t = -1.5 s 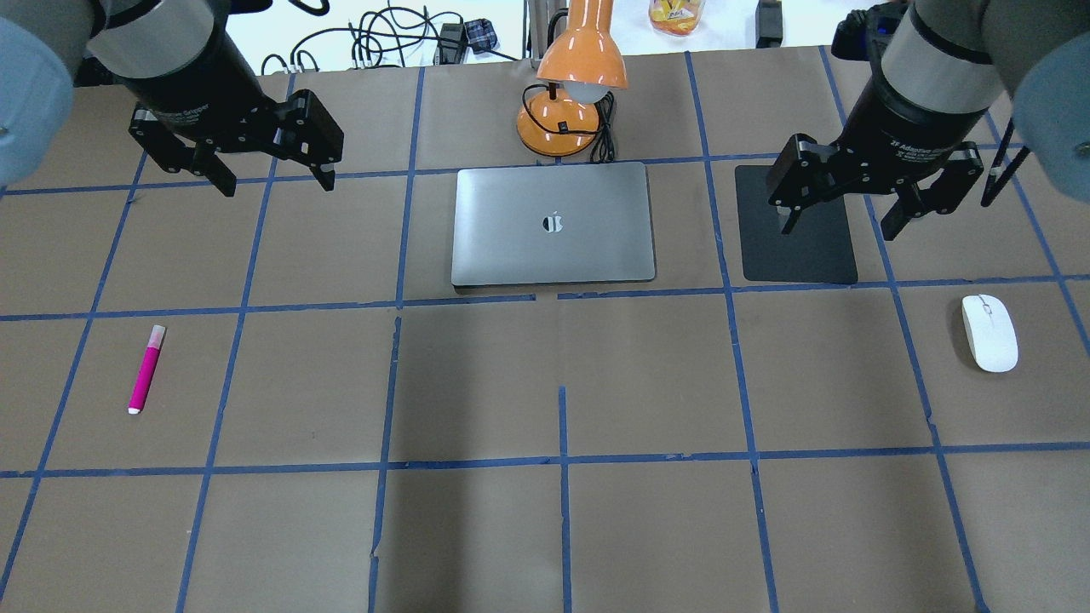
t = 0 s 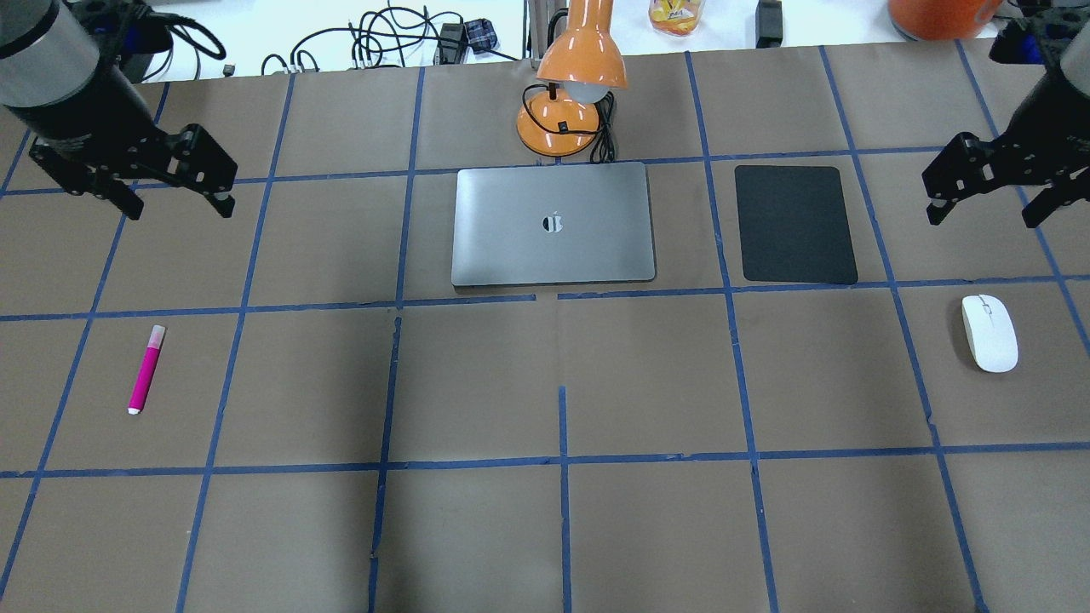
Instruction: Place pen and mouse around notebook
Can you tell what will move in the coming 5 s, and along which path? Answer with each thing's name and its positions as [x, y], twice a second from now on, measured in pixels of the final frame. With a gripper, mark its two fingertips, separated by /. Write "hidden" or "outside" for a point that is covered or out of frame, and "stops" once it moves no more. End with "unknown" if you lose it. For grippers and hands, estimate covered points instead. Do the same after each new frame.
pink pen: [146, 370] [146, 370] [146, 370] [147, 370] [148, 370] [159, 370] [176, 366] [253, 353] [360, 355] [470, 378] [541, 390]
white computer mouse: [990, 332] [990, 332] [990, 332] [990, 332] [990, 332] [990, 332] [992, 334] [1001, 329] [993, 305] [932, 260] [882, 226]
robot's left gripper: [143, 215]/[227, 213] [75, 284]/[143, 291] [118, 338]/[177, 342] [127, 353]/[182, 354] [153, 358]/[172, 358] [159, 359]/[172, 358] [169, 356]/[180, 355] [247, 341]/[258, 337] [355, 344]/[365, 337] [467, 377]/[474, 367] [535, 392]/[538, 382]
robot's right gripper: [934, 219]/[1023, 222] [984, 267]/[1062, 267] [978, 304]/[1049, 306] [973, 318]/[1041, 322] [962, 326]/[1026, 330] [956, 333]/[1019, 337] [960, 335]/[1012, 339] [973, 337]/[1016, 339] [974, 310]/[1018, 311] [914, 258]/[957, 255] [840, 226]/[881, 222]

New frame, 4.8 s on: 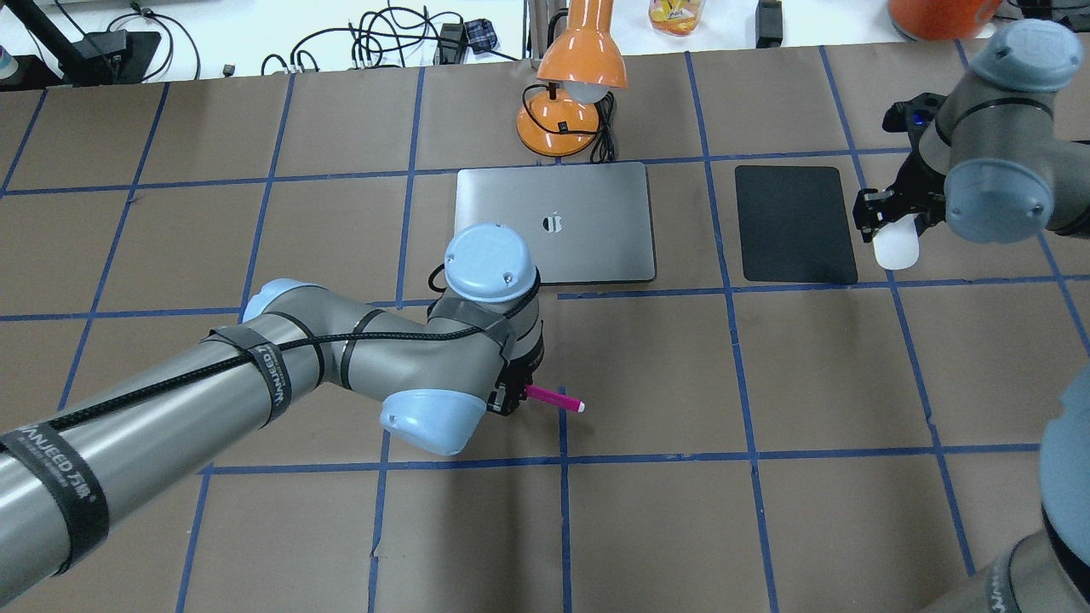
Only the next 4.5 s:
pink pen: [538, 393] [547, 385] [556, 377] [562, 371] stops
white computer mouse: [894, 232] [861, 217] [828, 202] [803, 192] [800, 197] stops
robot's left gripper: [519, 394]/[523, 383] [547, 370]/[550, 359] [548, 370]/[551, 359] [534, 370]/[543, 342] [468, 327]/[513, 283] [403, 258]/[477, 243] [342, 228]/[423, 229] [285, 224]/[371, 221] stops
robot's right gripper: [867, 237]/[908, 234] [803, 208]/[841, 206] [784, 196]/[820, 194] [780, 199]/[816, 198] [777, 204]/[814, 204] [774, 202]/[819, 203] [772, 185]/[833, 186] [774, 180]/[847, 185] [798, 198]/[885, 206] [798, 209]/[892, 217]

